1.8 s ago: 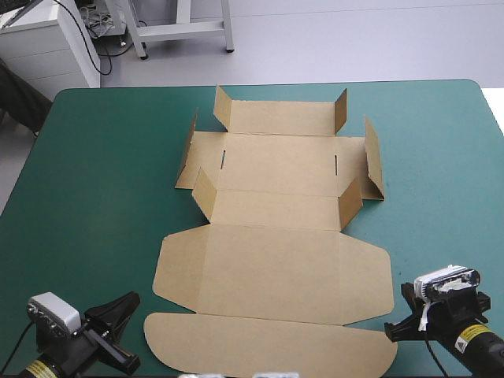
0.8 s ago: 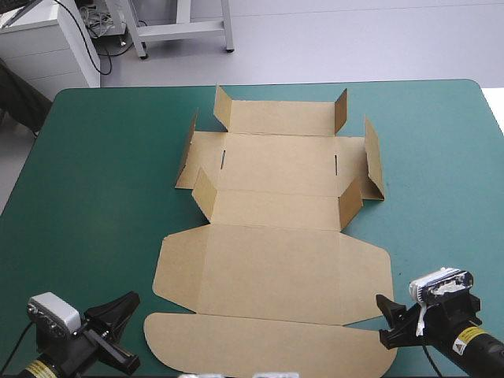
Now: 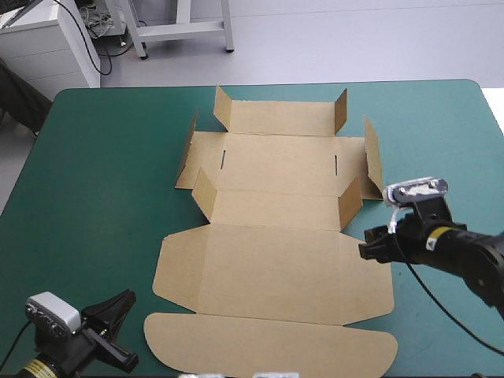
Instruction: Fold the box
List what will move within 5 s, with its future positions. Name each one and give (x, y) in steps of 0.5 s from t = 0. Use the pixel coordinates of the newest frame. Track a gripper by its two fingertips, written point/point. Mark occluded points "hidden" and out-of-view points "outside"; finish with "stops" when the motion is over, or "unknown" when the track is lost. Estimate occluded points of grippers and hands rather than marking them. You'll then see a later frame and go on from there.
brown cardboard box: (276, 240) (276, 240) (276, 240) (285, 236) (294, 232) (303, 228) (303, 248) (282, 257) (274, 252) (275, 250) (276, 248)
right gripper: (367, 234)/(398, 227) (347, 204)/(374, 199) (349, 200)/(366, 198) (349, 191)/(362, 189) (349, 182)/(358, 179) (349, 173)/(354, 170) (330, 177)/(333, 173) (294, 183)/(296, 178) (286, 169)/(289, 162) (292, 150)/(299, 136) (298, 130)/(310, 109)

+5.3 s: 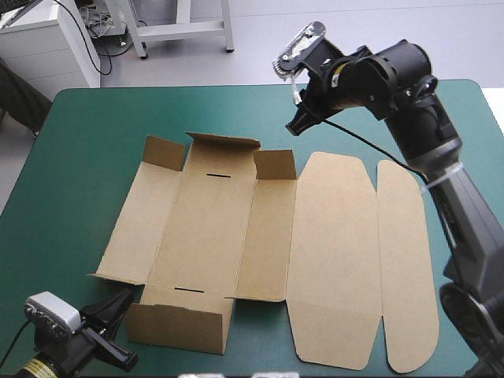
left gripper: (127, 290)/(132, 294) (127, 290)/(132, 294) (127, 290)/(132, 294) (121, 302)/(125, 306) (120, 303)/(125, 307) (101, 293)/(121, 302) (83, 282)/(117, 297) (70, 249)/(112, 254) (92, 214)/(110, 228) (101, 214)/(109, 228) (116, 231)/(126, 231)
right gripper: (302, 118)/(317, 94) (356, 193)/(382, 173) (410, 267)/(447, 253) (415, 292)/(456, 281) (402, 295)/(441, 287) (400, 296)/(439, 288) (398, 297)/(436, 289) stops

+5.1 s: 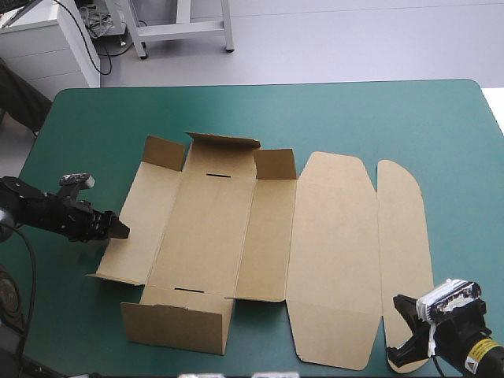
brown cardboard box: (277, 247) (277, 247) (283, 249) (287, 253) (288, 260) (282, 263) (275, 267) (270, 269) stops
left gripper: (119, 234)/(128, 232) (144, 235)/(151, 232) (162, 237)/(167, 235) (160, 221)/(165, 221) (176, 177)/(179, 180) (197, 174)/(199, 178) (218, 171)/(219, 176) (233, 170)/(233, 175) (232, 172)/(232, 178) (233, 175)/(233, 181) (236, 177)/(236, 183)
right gripper: (395, 298)/(434, 290) (395, 298)/(434, 290) (395, 298)/(434, 290) (395, 298)/(434, 290) (395, 298)/(434, 290) (395, 298)/(433, 290) (395, 298)/(433, 290) (395, 298)/(432, 290) (395, 296)/(423, 289) (397, 281)/(407, 276) (395, 230)/(400, 227)

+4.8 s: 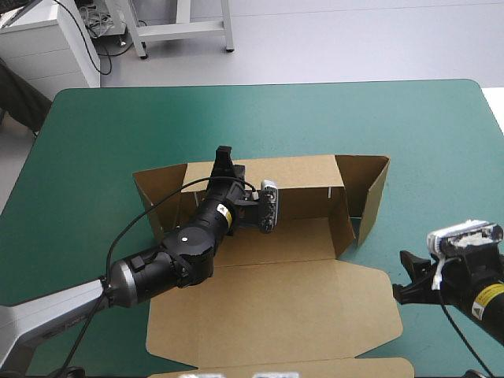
right gripper: (401, 254)/(406, 251) (386, 188)/(391, 185) (376, 156)/(381, 154) (367, 159)/(371, 156) (357, 169)/(361, 166) (359, 186)/(363, 183) (351, 209)/(354, 205) (347, 224)/(350, 220) (337, 225)/(340, 221) (322, 221)/(325, 217) (319, 219)/(323, 215)

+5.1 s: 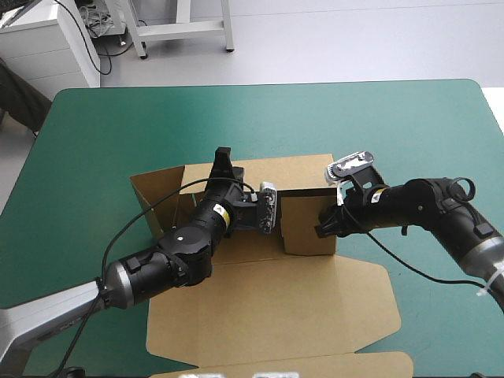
brown cardboard box: (267, 272) (265, 269) (265, 267) (265, 267) (265, 267) (265, 267) (265, 266) (262, 262) (282, 263) (298, 258) (306, 250)
left gripper: (233, 178)/(233, 183) (231, 177)/(231, 182) (230, 176)/(230, 182) (232, 174)/(231, 186) (234, 171)/(232, 193) (239, 173)/(235, 204) (253, 189)/(247, 224) (260, 199)/(254, 231) (149, 134)/(186, 171) (101, 136)/(146, 166) (111, 187)/(137, 204)
right gripper: (319, 218)/(322, 214) (316, 213)/(319, 209) (316, 208)/(319, 205) (315, 209)/(318, 205) (312, 209)/(316, 205) (310, 209)/(313, 205) (306, 207)/(310, 203) (303, 203)/(307, 199) (322, 193)/(327, 190) (336, 181)/(340, 178) (340, 168)/(345, 165)

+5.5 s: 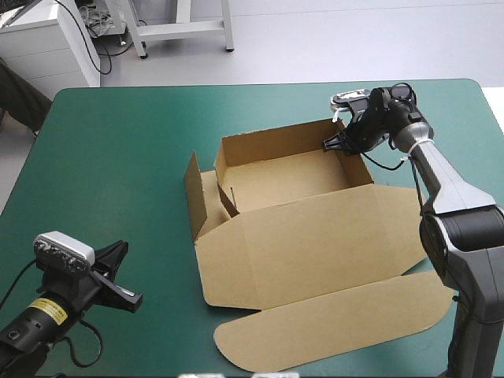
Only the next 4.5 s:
brown cardboard box: (314, 242) (316, 243) (318, 245) (318, 245) (319, 245) (326, 239) (338, 218) (351, 197) (348, 192) (348, 192)
left gripper: (121, 242)/(127, 245) (121, 244)/(126, 247) (121, 245)/(126, 249) (120, 247)/(127, 251) (117, 247)/(129, 252) (116, 246)/(131, 252) (113, 238)/(137, 246) (109, 229)/(143, 240) (116, 186)/(145, 195) (114, 165)/(134, 172)
right gripper: (346, 154)/(350, 151) (352, 142)/(357, 139) (359, 130)/(364, 127) (351, 137)/(369, 133) (343, 159)/(361, 153) (354, 155)/(359, 153) (377, 133)/(383, 131) (401, 112)/(406, 109) (402, 107)/(408, 105) (402, 107)/(408, 105)

